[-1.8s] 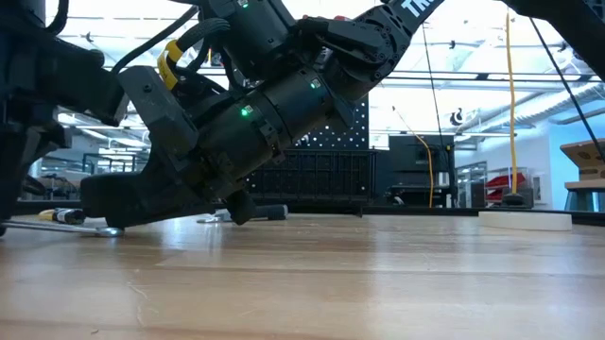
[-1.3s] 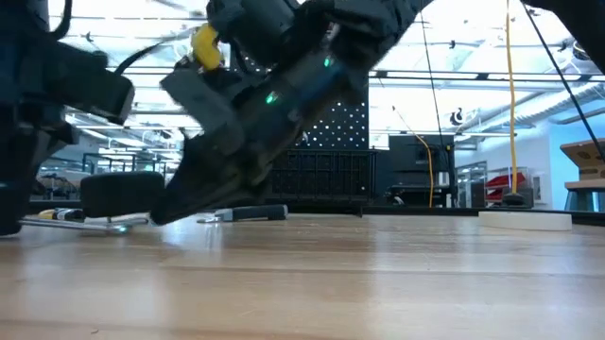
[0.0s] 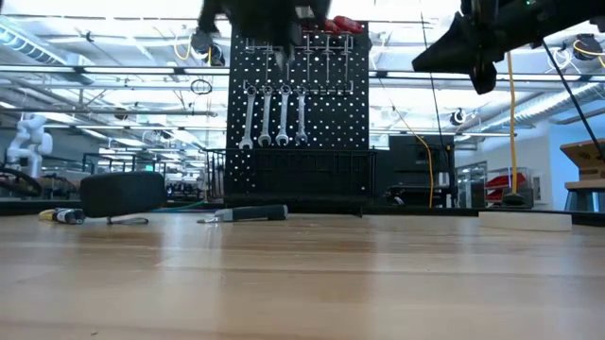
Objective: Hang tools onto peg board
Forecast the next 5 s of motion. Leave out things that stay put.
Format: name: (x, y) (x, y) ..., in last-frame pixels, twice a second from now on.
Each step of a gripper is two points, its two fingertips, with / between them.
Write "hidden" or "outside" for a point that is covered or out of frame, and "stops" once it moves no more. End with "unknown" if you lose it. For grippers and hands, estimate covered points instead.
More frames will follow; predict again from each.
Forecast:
silver combination wrench: (280, 33) (305, 72) (314, 90) (314, 95) (314, 99) (315, 106) (318, 111) (319, 116) stops
robot's left gripper: (294, 40)/(297, 40) (311, 88)/(314, 88) (318, 102)/(320, 101) (319, 106)/(322, 105) (318, 110)/(320, 109) (316, 117)/(319, 117) (314, 134)/(327, 132) (317, 111)/(330, 111) (142, 45)/(140, 24) outside outside
robot's right gripper: (413, 65)/(413, 67) (412, 69)/(412, 70) (411, 70)/(412, 71) (411, 69)/(412, 71) (410, 68)/(411, 70) (408, 73)/(409, 75) (408, 73)/(408, 74) (408, 73)/(409, 75) (408, 78)/(409, 80) (400, 113)/(400, 114) (387, 99)/(388, 100)

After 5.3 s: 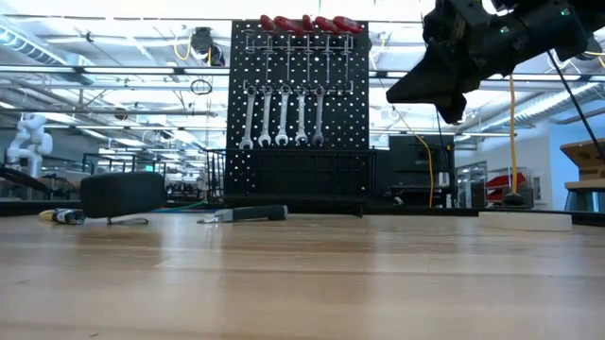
silver combination wrench: hidden hidden hidden hidden hidden (130, 224) (100, 191) (133, 159) (182, 128) (231, 96) (244, 93)
robot's left gripper: outside outside outside (93, 65)/(92, 65) (101, 109)/(97, 109) (157, 178)/(137, 185) (121, 225)/(100, 230) (117, 234)/(105, 237) (121, 234)/(115, 236) (163, 149)/(160, 149) (199, 126)/(198, 125)
robot's right gripper: (387, 97)/(387, 99) (386, 96)/(387, 98) (386, 95)/(386, 97) (383, 84)/(383, 86) (363, 98)/(363, 100) (358, 106)/(358, 108) (358, 106)/(358, 108) (357, 104)/(357, 106) (357, 104)/(357, 106) (356, 82)/(356, 88) (324, 55)/(324, 89)

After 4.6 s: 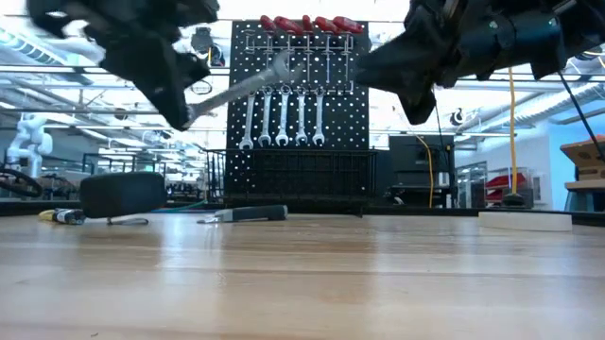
silver combination wrench: (241, 90) (244, 93) (247, 97) (244, 103) (242, 104) (240, 105) (239, 109) (238, 112) hidden hidden hidden
robot's left gripper: (182, 128)/(180, 128) (200, 129)/(199, 127) (199, 126)/(198, 125) (189, 132)/(188, 131) (183, 131)/(181, 130) (183, 131)/(181, 130) (177, 134)/(176, 132) (193, 137)/(187, 132) (161, 116)/(148, 107) outside outside
robot's right gripper: (357, 68)/(355, 79) (311, 58)/(311, 94) (264, 95)/(270, 115) (269, 117)/(269, 117) (270, 116)/(271, 119) (266, 111)/(273, 123) (268, 114)/(272, 122) (274, 124)/(274, 124) (303, 132)/(303, 132) (381, 8)/(381, 9) outside

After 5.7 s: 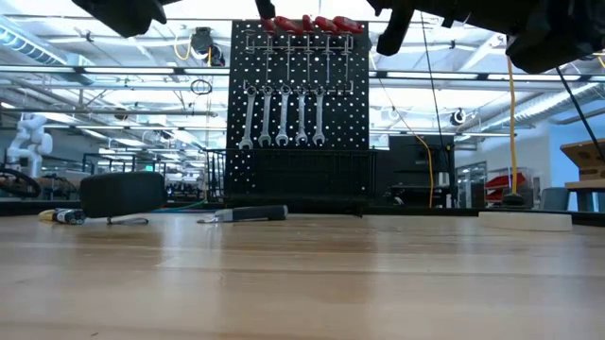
silver combination wrench: hidden hidden hidden hidden (316, 7) (323, 17) (325, 21) (332, 48) (346, 90) stops
robot's left gripper: outside outside outside outside (316, 3)/(316, 2) (331, 17)/(331, 16) (330, 22)/(331, 21) (329, 31)/(329, 31) (353, 88)/(353, 87) (359, 91)/(359, 90) (348, 102)/(349, 102)
robot's right gripper: outside outside outside outside (336, 48)/(342, 56) (343, 52)/(343, 52) (336, 52)/(336, 52) (352, 58)/(352, 58) (392, 52)/(392, 52) (392, 58)/(392, 58) (391, 57)/(391, 57)

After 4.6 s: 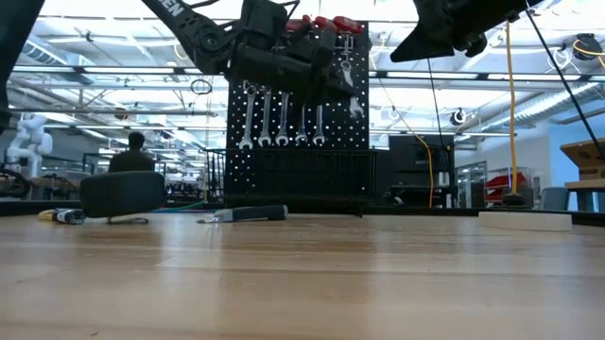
silver combination wrench: (351, 90) (347, 94) (343, 99) (339, 104) (343, 100) (348, 109) (344, 110) (341, 111) stops
robot's left gripper: (357, 91)/(358, 90) (346, 105)/(347, 104) (344, 106)/(344, 105) (344, 106)/(345, 106) (347, 103)/(348, 102) (352, 112)/(352, 111) (350, 108)/(351, 107) (342, 111)/(343, 110) (339, 118)/(343, 114) (332, 134)/(339, 128) (325, 144)/(331, 139)
robot's right gripper: (392, 58)/(392, 58) (391, 57)/(391, 57) (390, 58)/(390, 58) (388, 61)/(388, 61) (388, 61)/(388, 61) (387, 62)/(387, 62) (386, 61)/(386, 61) (382, 67)/(382, 67) stops

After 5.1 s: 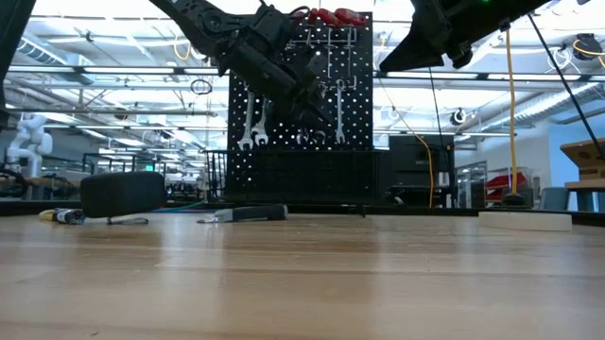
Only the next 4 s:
silver combination wrench: (339, 111) (342, 110) (344, 112) (349, 158) (353, 194) stops
robot's left gripper: (325, 144)/(331, 139) (322, 128)/(328, 123) (322, 109)/(327, 103) (327, 105)/(332, 99) (325, 112)/(328, 107) (332, 108)/(338, 108) (354, 131)/(361, 134) (358, 140)/(365, 142) (360, 148)/(366, 150)
robot's right gripper: (381, 69)/(381, 69) (381, 69)/(381, 69) (380, 70)/(380, 70) (380, 71)/(380, 71) (380, 72)/(380, 72) (395, 74)/(395, 74) (438, 84)/(438, 84) (436, 87)/(436, 87) (434, 95)/(434, 95)

